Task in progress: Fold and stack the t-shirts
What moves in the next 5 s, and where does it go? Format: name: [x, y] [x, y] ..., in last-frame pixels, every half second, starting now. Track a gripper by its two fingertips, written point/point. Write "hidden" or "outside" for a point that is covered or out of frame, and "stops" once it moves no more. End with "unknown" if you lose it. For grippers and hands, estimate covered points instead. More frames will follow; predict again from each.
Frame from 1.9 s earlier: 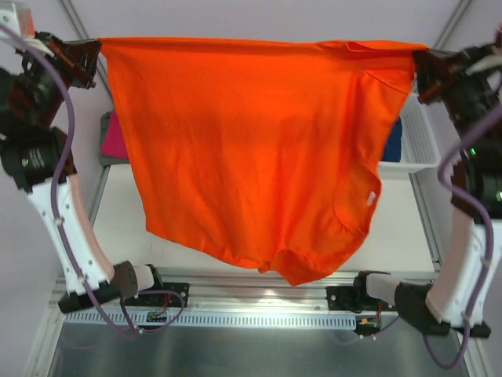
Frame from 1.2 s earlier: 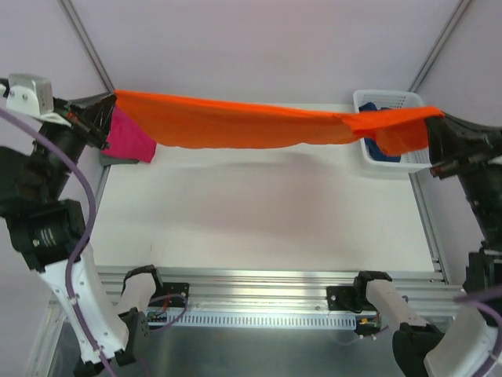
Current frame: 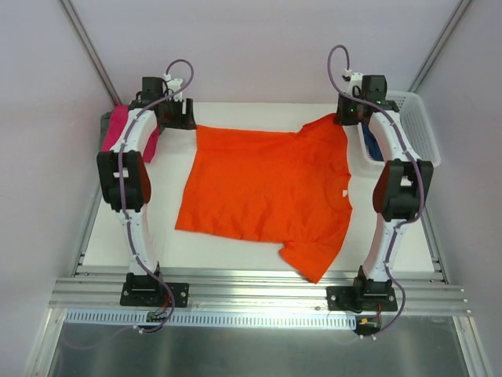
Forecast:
orange t-shirt: [275, 188] [285, 178] [285, 177] [284, 181] [283, 185] [282, 187] [282, 187] [282, 187] [282, 189] [276, 201] [270, 210]
robot's left gripper: [180, 125]/[195, 126] [183, 127]/[206, 131] [215, 135]/[236, 139] [224, 166]/[241, 163] [218, 188]/[236, 184] [211, 191]/[231, 188] [214, 169]/[234, 167] [216, 167]/[236, 166] [217, 169]/[237, 168] [213, 183]/[233, 181] [202, 190]/[222, 186]
robot's right gripper: [334, 121]/[337, 121] [311, 126]/[332, 122] [296, 143]/[316, 142] [287, 163]/[305, 167] [282, 172]/[300, 177] [273, 170]/[292, 173] [300, 155]/[321, 159] [309, 151]/[331, 152] [309, 163]/[331, 165] [294, 173]/[316, 176] [292, 184]/[314, 187]

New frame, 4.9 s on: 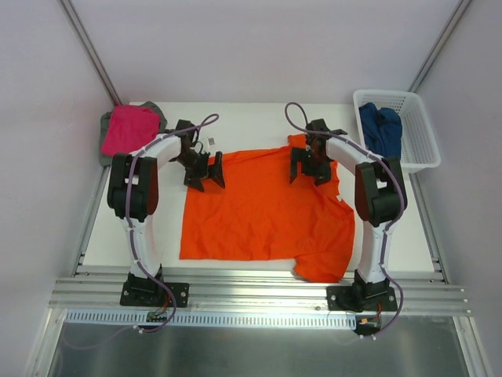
orange t-shirt: [271, 210] [264, 210] [264, 210] [264, 210] [262, 205] [262, 200] stops
robot's left gripper: [204, 190]/[224, 186] [197, 189]/[218, 185] [199, 181]/[219, 178] [200, 178]/[220, 174] [199, 169]/[219, 165] [200, 168]/[220, 163] [199, 169]/[219, 165] [191, 145]/[213, 144] [188, 147]/[211, 147] [188, 146]/[211, 146] [190, 149]/[213, 149]
robot's right gripper: [291, 182]/[314, 185] [293, 180]/[316, 183] [299, 170]/[322, 174] [302, 157]/[324, 161] [302, 152]/[323, 156] [301, 148]/[322, 152] [301, 146]/[322, 150] [303, 132]/[325, 135] [301, 127]/[322, 128] [300, 121]/[321, 121] [300, 122]/[321, 125]

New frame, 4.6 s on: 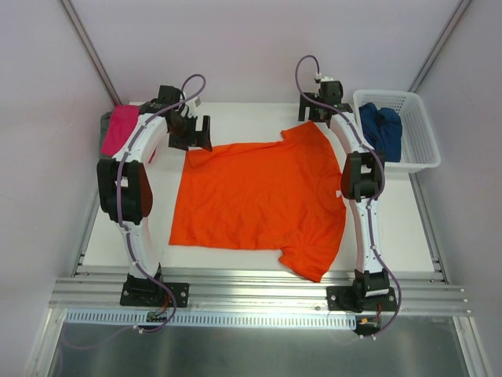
robot's left gripper: [189, 149]/[211, 150] [193, 149]/[215, 148] [197, 148]/[219, 146] [200, 151]/[221, 150] [200, 157]/[221, 155] [197, 157]/[218, 155] [197, 155]/[218, 152] [198, 155]/[219, 152] [196, 167]/[215, 163] [189, 165]/[208, 160] [184, 165]/[202, 159]
robot's right gripper: [300, 117]/[321, 118] [299, 127]/[319, 131] [298, 125]/[316, 131] [308, 126]/[318, 129] [315, 127]/[322, 129] [311, 127]/[315, 128] [310, 128]/[316, 130] [311, 131]/[312, 131] stops

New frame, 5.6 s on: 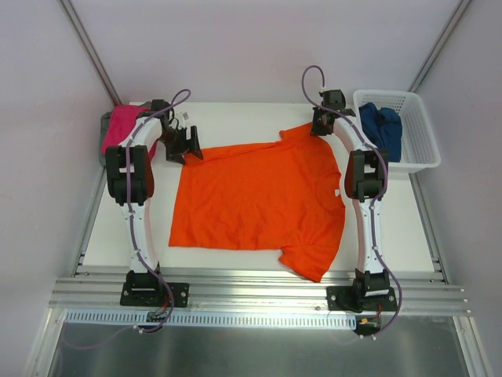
orange t-shirt: [264, 200] [264, 200] [264, 201] [264, 199] [264, 201] [263, 206] [263, 207] stops
robot's left gripper: [185, 163]/[202, 158] [191, 162]/[200, 159] [195, 165]/[195, 165] [192, 155]/[192, 155] [190, 154]/[190, 154] [190, 155]/[190, 155] [189, 161]/[190, 160] [186, 165]/[187, 165] [187, 170]/[187, 170] [187, 175]/[188, 174] [185, 177]/[191, 175]
robot's right gripper: [311, 134]/[312, 134] [311, 134]/[312, 134] [312, 134]/[312, 134] [325, 124]/[325, 124] [326, 135]/[326, 135] [318, 152]/[318, 152] [320, 160]/[320, 160] [327, 172]/[327, 172] [329, 174]/[329, 174] [328, 182]/[328, 182] [327, 184]/[327, 184]

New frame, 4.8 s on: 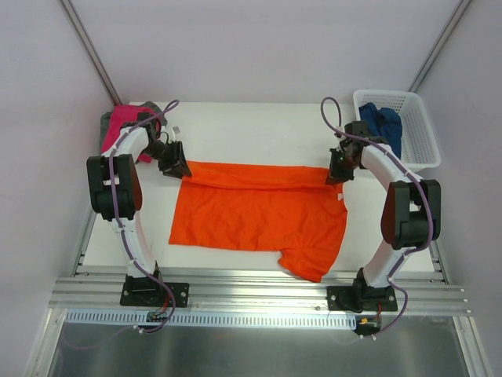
robot's left gripper: [185, 177]/[190, 175] [178, 180]/[197, 172] [180, 162]/[200, 156] [190, 168]/[209, 162] stops
robot's right gripper: [327, 184]/[327, 184] [324, 183]/[329, 184] [315, 178]/[338, 181] [312, 178]/[330, 181] [314, 178]/[332, 180] [317, 180]/[336, 183] [319, 182]/[333, 184] [322, 180]/[336, 183] [326, 181]/[332, 182] [327, 183]/[327, 183] [322, 194]/[322, 194]

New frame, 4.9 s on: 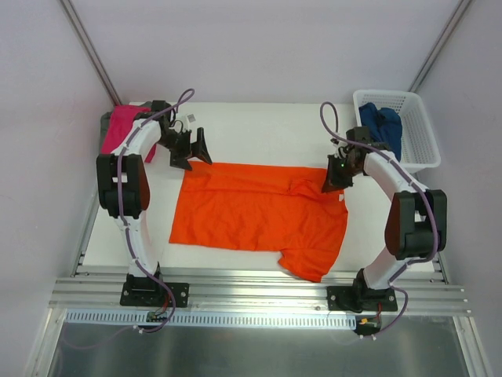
orange t-shirt: [264, 211] [264, 212] [264, 214] [264, 214] [265, 209] [266, 204] [266, 203] [265, 204] [264, 205] [268, 196] [269, 188]
robot's left gripper: [193, 169]/[212, 163] [192, 169]/[211, 164] [196, 166]/[216, 161] [199, 169]/[219, 164] [200, 171]/[220, 165] [202, 163]/[221, 157] [201, 161]/[220, 155] [201, 162]/[221, 157] [201, 164]/[221, 159] [201, 162]/[220, 157] [202, 155]/[221, 150]
robot's right gripper: [323, 191]/[323, 191] [310, 215]/[331, 218] [306, 196]/[328, 200] [299, 174]/[320, 179] [300, 179]/[321, 184] [301, 153]/[321, 157] [301, 153]/[321, 156] [300, 165]/[322, 169] [300, 177]/[323, 182] [300, 158]/[322, 163] [299, 154]/[320, 159]

